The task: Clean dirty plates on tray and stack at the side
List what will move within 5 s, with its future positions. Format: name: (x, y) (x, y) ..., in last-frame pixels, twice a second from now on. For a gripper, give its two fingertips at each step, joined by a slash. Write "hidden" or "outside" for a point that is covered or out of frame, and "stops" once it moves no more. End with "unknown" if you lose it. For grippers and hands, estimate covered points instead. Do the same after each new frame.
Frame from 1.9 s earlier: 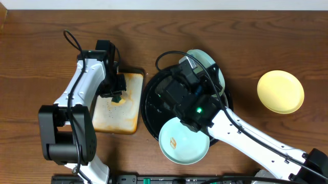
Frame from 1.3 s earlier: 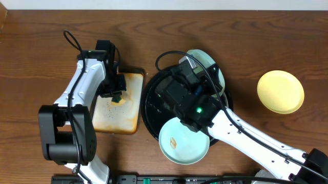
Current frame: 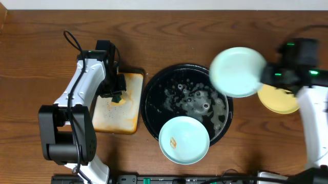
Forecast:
clean pale green plate: (238, 72) (274, 81) (280, 91) stops
sauce-stained mint plate: (184, 140) (184, 140) (184, 140) (184, 140) (183, 139) (180, 136) (187, 105) (190, 107) stops
green and yellow sponge: (118, 97) (118, 97) (117, 97) (116, 96) (114, 94) (114, 94) (114, 94) (114, 94) (116, 100) (118, 105) (122, 107)
robot's left gripper: (116, 95)/(119, 94) (116, 95)/(119, 94) (116, 95)/(119, 95) (114, 92)/(117, 92) (112, 90)/(115, 90) (111, 90)/(116, 90) (111, 90)/(116, 90) (112, 88)/(117, 88) (116, 96)/(117, 96) (118, 105)/(119, 104) (123, 103)/(124, 103)
robot's right gripper: (268, 75)/(268, 75) (301, 95)/(301, 95) (294, 88)/(301, 98) (221, 96)/(232, 97) (201, 138)/(210, 137) (203, 130)/(203, 130) (209, 98)/(209, 98) (212, 101)/(212, 101) stops

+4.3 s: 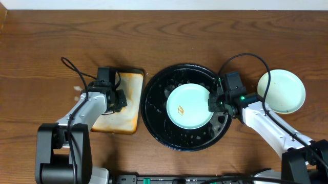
sauce-stained mint plate: (190, 106) (190, 106) (190, 106) (190, 106) (190, 106) (190, 106) (190, 107) (188, 108) (181, 105) stops
green and yellow sponge: (116, 104) (121, 108) (123, 104) (123, 105) (124, 96) (154, 97) (180, 103) (185, 109) (178, 107) stops
robot's left gripper: (117, 103)/(118, 103) (122, 108)/(123, 107) (123, 101)/(125, 100) (124, 105)/(125, 105) (123, 91)/(124, 90) (154, 88)/(155, 88) (187, 102)/(188, 102) (187, 110)/(188, 109) (180, 107)/(181, 106) stops
robot's right gripper: (213, 101)/(213, 101) (213, 101)/(213, 101) (213, 101)/(213, 101) (213, 101)/(213, 101) (213, 101)/(213, 101) (212, 101)/(212, 101) (212, 100)/(212, 100) (213, 100)/(213, 100) (211, 99)/(211, 99) (201, 103)/(208, 101) (202, 98)/(202, 98)

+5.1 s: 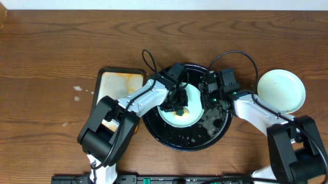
sauce-stained mint plate: (181, 105) (181, 104) (181, 104) (186, 103) (188, 103) (187, 104) (187, 105) (199, 89) (202, 87) (205, 86) (207, 86)
green and yellow sponge: (180, 108) (169, 107) (160, 103) (128, 90) (114, 98) (113, 101) stops
robot's left gripper: (182, 108)/(183, 108) (173, 110)/(174, 109) (160, 104)/(162, 103) (125, 84)/(127, 83) (105, 94)/(111, 92) (107, 94)/(125, 91) stops
robot's right gripper: (202, 97)/(202, 97) (202, 99)/(202, 99) (202, 100)/(202, 100) (210, 100)/(210, 100) (214, 95)/(219, 94) (203, 103)/(211, 101) (209, 102)/(209, 102) (220, 79)/(220, 79) (211, 79)/(211, 79) stops

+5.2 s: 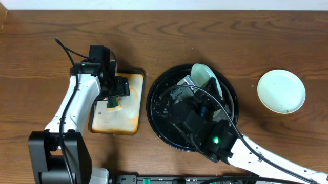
sauce-stained mint plate: (207, 85) (206, 84) (206, 83) (206, 83) (206, 83) (207, 83) (207, 87) (208, 95) (209, 104) stops
robot's right gripper: (213, 79)/(213, 79) (212, 78)/(212, 78) (212, 77)/(212, 77) (212, 77)/(212, 77) (212, 77)/(212, 77) (212, 77)/(212, 77) (212, 77)/(212, 77) (216, 79)/(216, 79) (235, 86)/(248, 85) (234, 99)/(245, 102) (230, 103)/(235, 105)

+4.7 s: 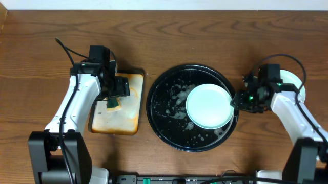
sauce-stained mint plate: (210, 106) (210, 106) (210, 104) (210, 102) (212, 97) (218, 89) (224, 87) (222, 100) (221, 108) (221, 105) (221, 102)
robot's right gripper: (230, 104)/(237, 106) (232, 103)/(237, 104) (229, 105)/(233, 106) (230, 106)/(230, 106) (232, 84)/(232, 84) (226, 80)/(226, 80) (229, 78)/(229, 78) (230, 81)/(230, 81) (247, 95)/(260, 98) (238, 108)/(247, 111) (244, 105)/(244, 105)

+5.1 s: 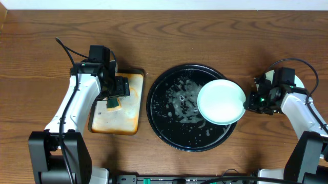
sauce-stained mint plate: (221, 102) (222, 101) (224, 91) (214, 87) (209, 85) (213, 84) (236, 75) (278, 77) (281, 89) stops
robot's right gripper: (244, 105)/(245, 105) (243, 105)/(243, 105) (247, 92)/(247, 92) (236, 79)/(236, 79) (224, 79)/(224, 79) (227, 75)/(227, 75) (247, 70)/(247, 70) (309, 84)/(309, 84) (300, 94)/(313, 103) (264, 74)/(278, 79) (211, 91)/(234, 87)

